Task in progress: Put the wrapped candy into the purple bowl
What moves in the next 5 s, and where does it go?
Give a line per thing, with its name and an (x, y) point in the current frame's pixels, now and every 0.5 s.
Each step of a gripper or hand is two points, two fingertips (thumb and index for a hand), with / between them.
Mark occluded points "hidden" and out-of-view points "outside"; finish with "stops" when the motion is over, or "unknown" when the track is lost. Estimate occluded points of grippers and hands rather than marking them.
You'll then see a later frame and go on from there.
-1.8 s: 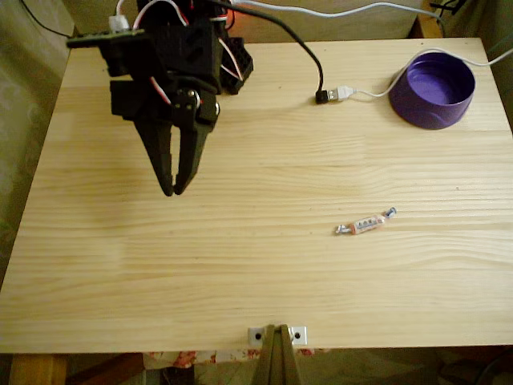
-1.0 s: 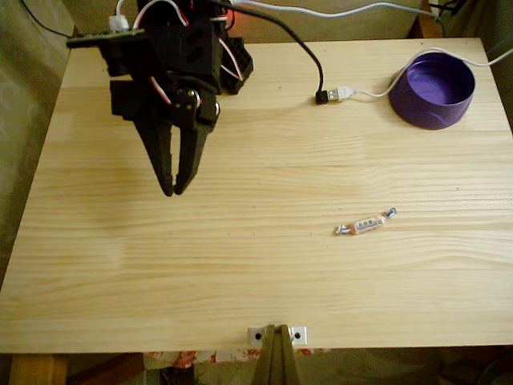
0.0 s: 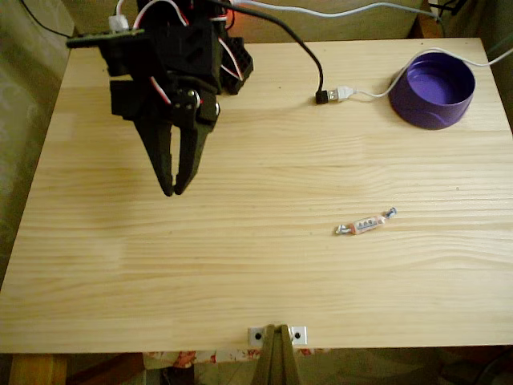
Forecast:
wrapped candy: (366, 224) (366, 224) (366, 224) (366, 224) (374, 195) (367, 166) (347, 197) (336, 230) (327, 231) stops
human hand: outside outside outside outside outside (374, 158)/(378, 174) (354, 190)/(355, 209) (342, 222)/(345, 243) (337, 217)/(340, 236) (346, 209)/(350, 226) outside

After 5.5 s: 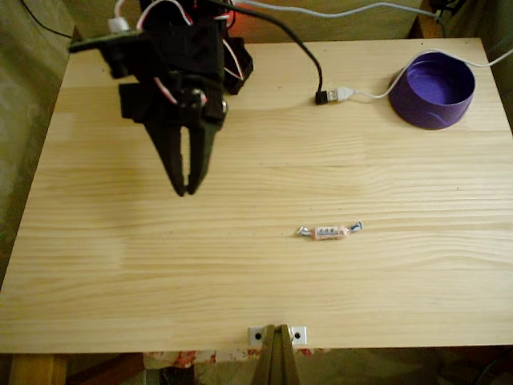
gripper: (184, 201)/(190, 201) (184, 200)/(189, 200) (182, 200)/(187, 200) (185, 200)/(190, 200) (195, 202)/(200, 201) (184, 191)/(188, 191) (232, 206)/(247, 194) (288, 242)/(295, 215) (326, 237)/(325, 206) (325, 242)/(325, 213) (322, 252)/(323, 229)

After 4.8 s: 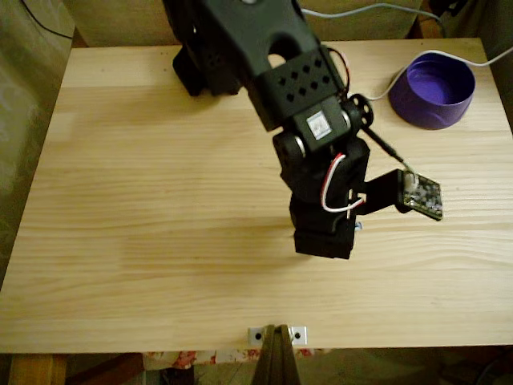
wrapped candy: (329, 232) (334, 238) (368, 212) (418, 129) (429, 37) (442, 44) (453, 52) (446, 68) (433, 87) stops
gripper: (321, 253)/(322, 224) (322, 252)/(322, 241) (343, 248)/(346, 236) (402, 148)/(405, 136) (419, 58)/(415, 48) (440, 67)/(434, 58) (447, 67)/(442, 59) (457, 68)/(445, 51) (494, 99)/(494, 95) (244, 181)/(249, 180) (169, 175)/(173, 175)

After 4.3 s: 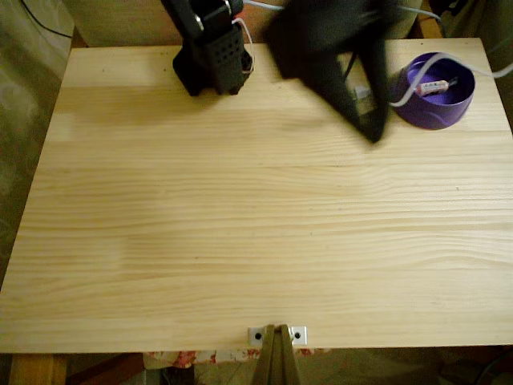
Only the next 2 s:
gripper: (387, 153)/(390, 150) (158, 170)/(162, 170) (181, 180)/(184, 180) (182, 181)/(193, 182) (182, 180)/(188, 181)

